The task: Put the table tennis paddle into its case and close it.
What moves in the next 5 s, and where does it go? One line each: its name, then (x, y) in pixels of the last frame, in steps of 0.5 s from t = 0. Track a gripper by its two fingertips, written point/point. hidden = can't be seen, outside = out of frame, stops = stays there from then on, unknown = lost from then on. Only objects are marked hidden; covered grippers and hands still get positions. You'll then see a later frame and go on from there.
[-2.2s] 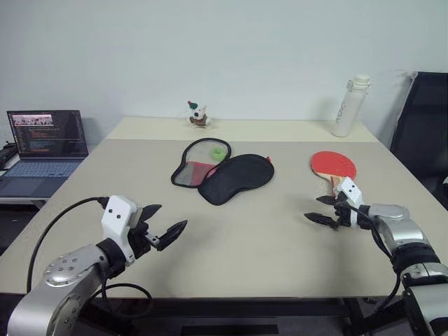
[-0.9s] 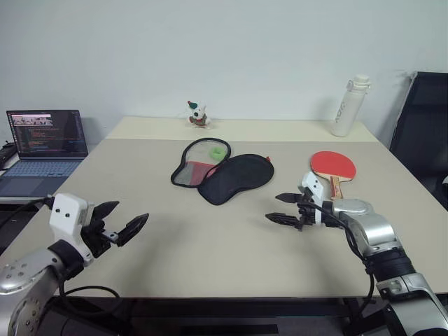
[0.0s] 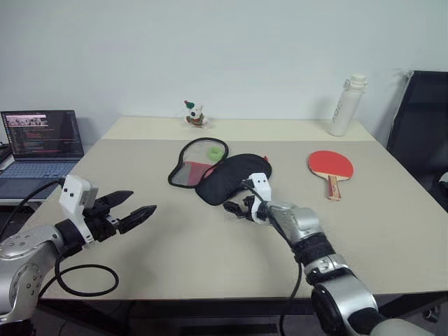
red and black paddle case: (218, 171) (216, 172) (215, 172) (214, 172) (222, 173) (238, 176) (247, 179) stops
left gripper: (134, 192)/(157, 206) (136, 195)/(158, 209) (142, 197)/(162, 212) (149, 199)/(167, 215) (152, 198)/(170, 216) (155, 199)/(172, 218) (161, 198)/(177, 218) (165, 196)/(181, 215) (171, 190)/(187, 209) (178, 187)/(193, 207) (182, 187)/(197, 207)
right gripper: (232, 191)/(223, 204) (228, 189)/(223, 202) (226, 190)/(225, 198) (228, 190)/(229, 194) (249, 186)/(249, 189) (274, 185)/(274, 189) (291, 185)/(289, 189) (311, 175)/(300, 182) (324, 173)/(308, 178) (326, 175)/(306, 180) (330, 177)/(310, 181)

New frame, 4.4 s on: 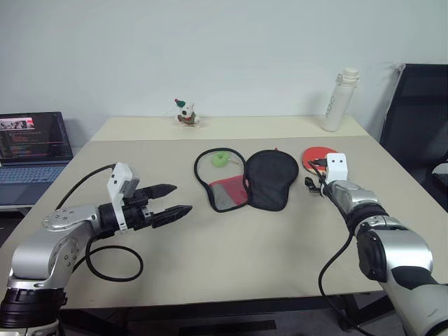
red table tennis paddle: (324, 165) (323, 165) (323, 165) (325, 166) (327, 166) (331, 168) (331, 171) (332, 173) (332, 174) (325, 167) (293, 144)
left gripper: (177, 187)/(193, 207) (181, 187)/(196, 207) (185, 187)/(199, 207) (186, 188)/(201, 208) (187, 187)/(203, 208) (190, 186)/(205, 207) (193, 184)/(208, 206) (195, 183)/(210, 205) (195, 182)/(211, 204) (188, 184)/(204, 205) (176, 190)/(193, 211)
right gripper: (326, 175)/(305, 179) (329, 177)/(309, 181) (332, 179)/(314, 183) (333, 184)/(318, 187) (334, 188)/(322, 190) (336, 189)/(327, 191) (335, 190)/(327, 192) (334, 191)/(326, 193) (334, 191)/(325, 193) (330, 184)/(322, 186) (299, 166)/(292, 168)

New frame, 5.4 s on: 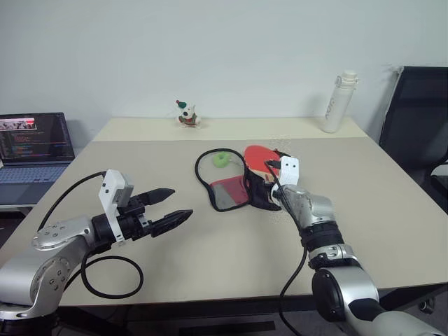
red table tennis paddle: (265, 165) (270, 167) (276, 168) (277, 169) (279, 171) (277, 171) (278, 171) (278, 171) (278, 171) (279, 171) (282, 171)
red and black paddle case: (247, 179) (250, 178) (251, 178) (252, 178) (253, 178) (253, 178) (253, 178) (253, 178) (253, 178) (255, 178) (258, 178)
green ring zipper pull: (221, 160) (223, 160) (224, 160) (225, 160) (225, 160) (226, 160) (226, 160) (226, 160) (226, 160) (227, 160) (230, 160)
left gripper: (175, 190)/(193, 211) (176, 190)/(195, 211) (170, 189)/(190, 208) (163, 189)/(184, 205) (155, 188)/(178, 202) (158, 187)/(167, 191) (183, 188)/(186, 190) (203, 190)/(206, 192) (218, 193)/(221, 195) (219, 192)/(222, 194) (213, 192)/(216, 194)
right gripper: (274, 185)/(266, 187) (274, 188)/(266, 190) (276, 185)/(265, 187) (275, 182)/(258, 183) (274, 178)/(252, 180) (267, 171)/(250, 185) (272, 181)/(254, 197) (276, 184)/(260, 201) (278, 184)/(262, 201) (279, 186)/(264, 204) (280, 190)/(263, 209)

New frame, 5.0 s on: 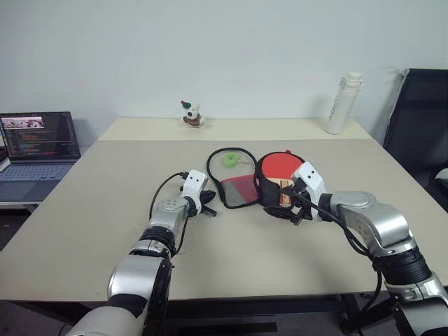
red table tennis paddle: (282, 171) (288, 171) (287, 171) (282, 171) (278, 172) (279, 172) (276, 172) (269, 172) (268, 172) (241, 184) (237, 209)
red and black paddle case: (258, 178) (268, 175) (278, 172) (282, 177) (277, 178) (278, 178) (276, 178) (268, 178) (268, 178) (239, 192) (237, 220)
green ring zipper pull: (230, 160) (239, 160) (237, 160) (233, 160) (230, 161) (232, 161) (229, 161) (223, 162) (223, 162) (217, 164) (209, 180)
left gripper: (213, 192)/(216, 194) (239, 176)/(242, 178) (260, 161)/(263, 163) (259, 160)/(262, 162) (224, 160)/(226, 162) (195, 163)/(197, 166) (189, 164)/(191, 167) (187, 165)/(190, 167) (185, 176)/(187, 178) (186, 199)/(188, 201) (182, 236)/(183, 239)
right gripper: (280, 190)/(263, 209) (287, 192)/(271, 209) (290, 191)/(274, 208) (296, 187)/(277, 201) (298, 178)/(281, 188) (294, 176)/(282, 186) (291, 176)/(281, 186) (279, 179)/(272, 187) (270, 188)/(269, 194) (242, 200)/(241, 204) (244, 230)/(244, 234)

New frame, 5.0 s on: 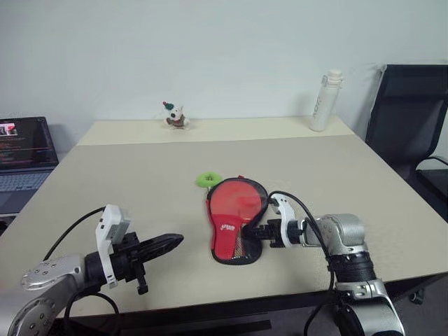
red table tennis paddle: (237, 209) (240, 221) (243, 230) stops
red and black paddle case: (237, 220) (241, 232) (244, 243) stops
green ring zipper pull: (209, 180) (210, 189) (210, 195) (211, 195) (211, 195) (211, 195) (211, 195) (210, 195) (210, 195) (213, 194) (210, 190)
left gripper: (182, 236)/(183, 239) (181, 240)/(183, 243) (180, 244)/(182, 246) (184, 234)/(186, 237) (179, 232)/(181, 234) (160, 199)/(163, 201) (157, 187)/(161, 189) (175, 176)/(186, 179) (195, 182)/(212, 189) (207, 193)/(218, 200) (209, 193)/(215, 197)
right gripper: (244, 230)/(244, 234) (252, 244)/(251, 249) (256, 257)/(255, 262) (255, 257)/(255, 262) (273, 225)/(255, 239) (249, 209)/(235, 226) (236, 209)/(223, 228) (237, 210)/(222, 229) (237, 209)/(222, 227) (237, 209)/(221, 227) (241, 205)/(225, 221)

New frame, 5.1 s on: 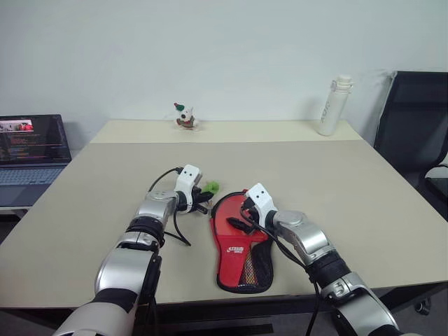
green ring zipper pull: (209, 189) (223, 173) (243, 175) (256, 178) (264, 184) stops
left gripper: (209, 192)/(214, 195) (222, 176)/(225, 178) (239, 176)/(243, 179) (252, 179)/(256, 182) (250, 176)/(257, 180) (223, 160)/(236, 165) (210, 152)/(223, 161) (225, 177)/(237, 188) (241, 202)/(251, 216) (239, 203)/(249, 215) (239, 198)/(250, 210)
right gripper: (242, 204)/(226, 219) (240, 212)/(225, 230) (232, 227)/(216, 248) (230, 230)/(212, 252) (230, 229)/(212, 250) (234, 223)/(216, 242) (253, 210)/(234, 223) (261, 197)/(243, 206) (270, 183)/(251, 189) (267, 186)/(253, 190) (265, 186)/(258, 189)

